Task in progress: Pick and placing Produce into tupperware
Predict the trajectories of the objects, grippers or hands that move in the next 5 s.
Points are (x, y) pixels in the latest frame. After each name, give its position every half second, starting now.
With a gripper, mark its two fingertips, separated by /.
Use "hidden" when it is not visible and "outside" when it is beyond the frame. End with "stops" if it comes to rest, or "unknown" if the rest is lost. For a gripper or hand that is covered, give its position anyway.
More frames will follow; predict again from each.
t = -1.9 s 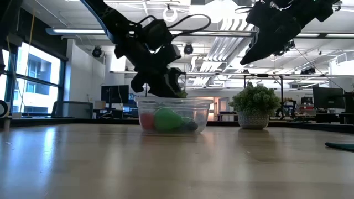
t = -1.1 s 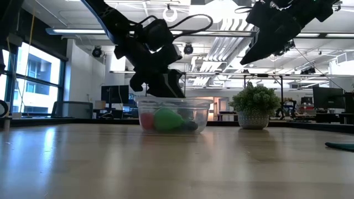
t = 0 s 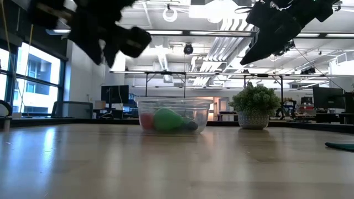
robot's left gripper: (115, 72)/(107, 70) (55, 67)/(49, 66) (29, 51)/(23, 50) outside outside outside outside outside outside outside (1, 155)/outside

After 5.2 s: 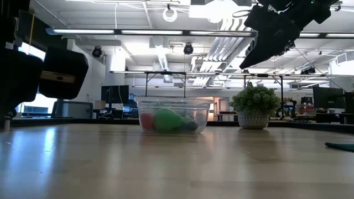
round orange-red fruit: hidden hidden hidden hidden hidden (20, 136) (147, 92) (190, 35) (179, 75) hidden hidden
robot's left gripper: (1, 155)/outside (5, 145)/outside outside (16, 168)/outside (18, 168)/outside (68, 154)/(35, 162) (161, 100)/(151, 104) (197, 40)/(194, 41) (183, 78)/(181, 79) (180, 106)/(177, 108) (180, 106)/(176, 109)

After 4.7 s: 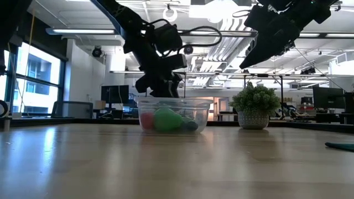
robot's left gripper: (179, 106)/(177, 108) (180, 106)/(175, 109) (176, 79)/(172, 78) (144, 45)/(140, 44) (108, 16)/(107, 16) outside outside outside (85, 17)/(84, 17) (86, 33)/(86, 33) (86, 32)/(86, 32)
robot's right gripper: (240, 68)/(240, 68) (240, 68)/(240, 68) (240, 68)/(240, 68) (240, 68)/(240, 68) (240, 68)/(240, 68) (240, 68)/(240, 68) (240, 68)/(240, 68) (240, 68)/(240, 68) (240, 68)/(240, 68) (239, 67)/(239, 67) outside

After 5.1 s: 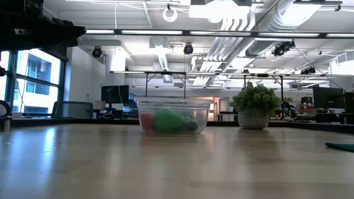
robot's right gripper: outside outside outside outside (277, 19)/(277, 19) (273, 56)/(273, 57) stops

